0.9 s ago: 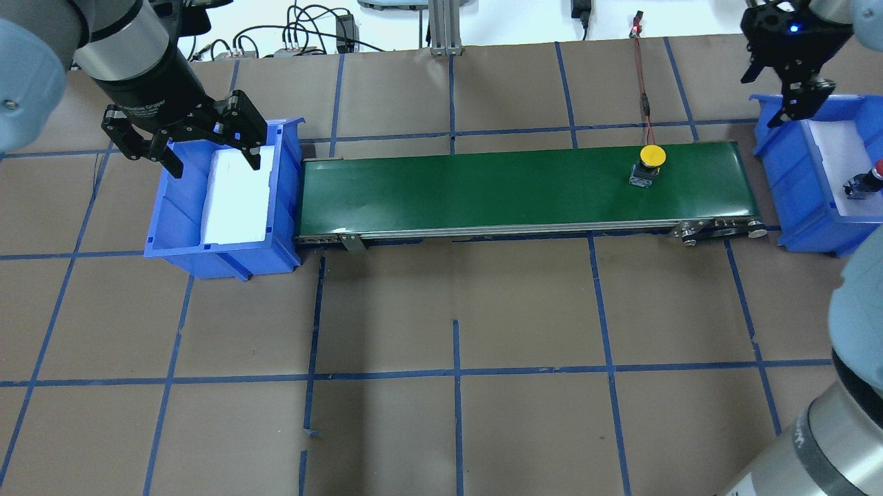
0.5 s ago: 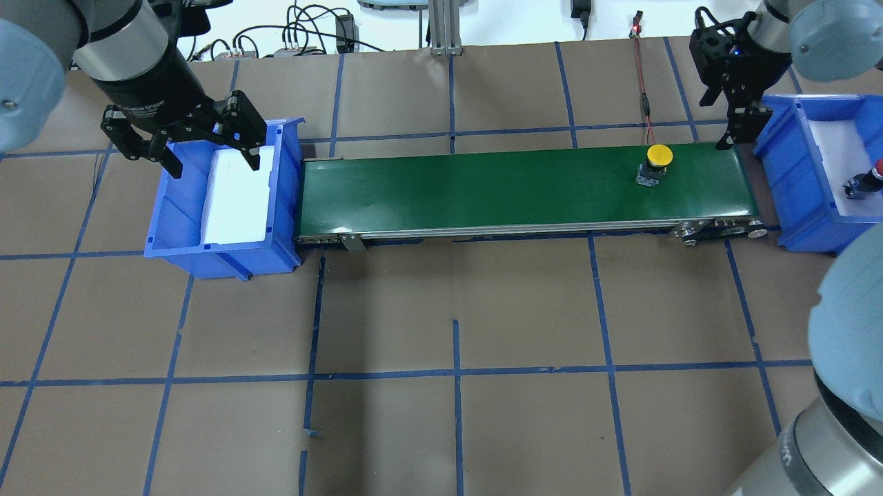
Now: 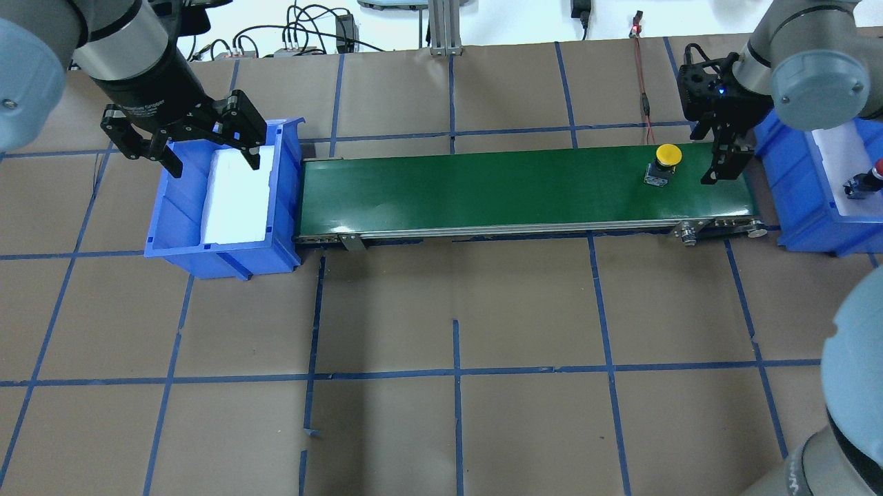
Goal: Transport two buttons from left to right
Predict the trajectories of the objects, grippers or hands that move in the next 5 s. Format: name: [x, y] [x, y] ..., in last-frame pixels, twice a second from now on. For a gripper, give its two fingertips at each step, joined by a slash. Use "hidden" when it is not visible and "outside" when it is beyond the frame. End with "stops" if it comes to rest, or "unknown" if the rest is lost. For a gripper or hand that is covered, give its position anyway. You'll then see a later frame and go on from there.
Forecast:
yellow-capped push button: [662, 164] [672, 164] [681, 164] [686, 164] [696, 163] [713, 152] [757, 116] [847, 108] [854, 122] [839, 139] [828, 152]
robot's left gripper: [184, 172]/[255, 164] [183, 172]/[255, 164] [186, 172]/[256, 164] [184, 172]/[255, 164] [182, 171]/[253, 163] [183, 171]/[254, 164] [183, 171]/[254, 164] [183, 171]/[254, 163] [184, 181]/[256, 174] [180, 182]/[250, 182] [174, 172]/[244, 175]
robot's right gripper: [705, 184]/[696, 143] [702, 190]/[694, 149] [702, 188]/[694, 146] [704, 187]/[696, 145] [704, 186]/[696, 149] [713, 166]/[710, 149] [764, 125]/[759, 107] [868, 113]/[861, 94] [865, 137]/[858, 119] [834, 158]/[829, 142] [823, 169]/[817, 152]

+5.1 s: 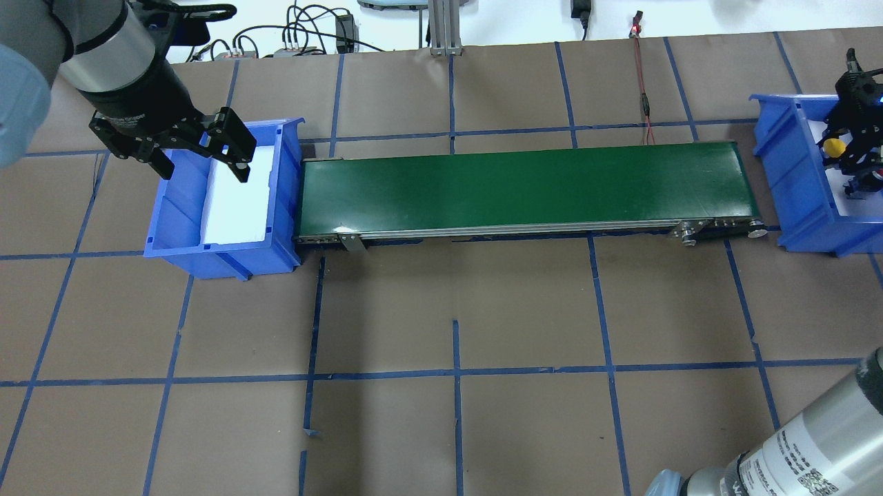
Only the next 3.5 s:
robot's right gripper: [824, 171]/[818, 152] [871, 158]/[854, 112] [842, 121]/[834, 69] [700, 119]/[715, 70] [593, 139]/[643, 104] [600, 122]/[671, 103] [615, 113]/[690, 106] [614, 113]/[690, 108]

